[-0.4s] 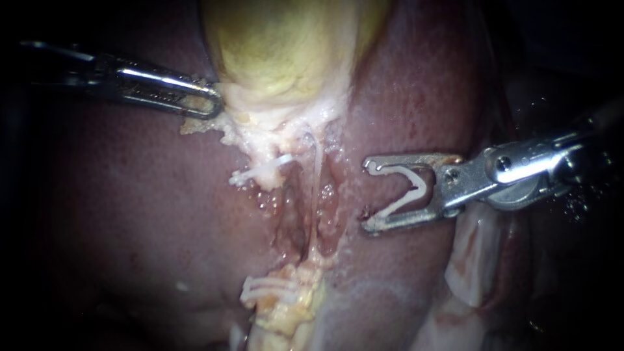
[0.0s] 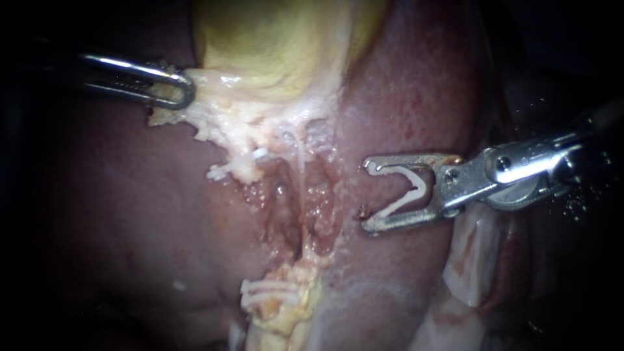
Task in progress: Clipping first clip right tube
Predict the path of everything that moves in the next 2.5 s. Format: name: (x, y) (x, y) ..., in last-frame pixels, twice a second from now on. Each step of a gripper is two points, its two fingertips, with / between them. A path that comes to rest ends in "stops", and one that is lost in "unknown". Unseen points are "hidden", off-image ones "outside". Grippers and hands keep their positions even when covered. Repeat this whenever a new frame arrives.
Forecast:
white surgical clip: (403, 192) (382, 208) (335, 229) (310, 242) (303, 258) (301, 267)
right gripper: (366, 163)/(365, 228) (348, 180)/(347, 241) (302, 208)/(304, 261) (274, 225)/(280, 275) (267, 246)/(271, 285) (265, 259)/(268, 292)

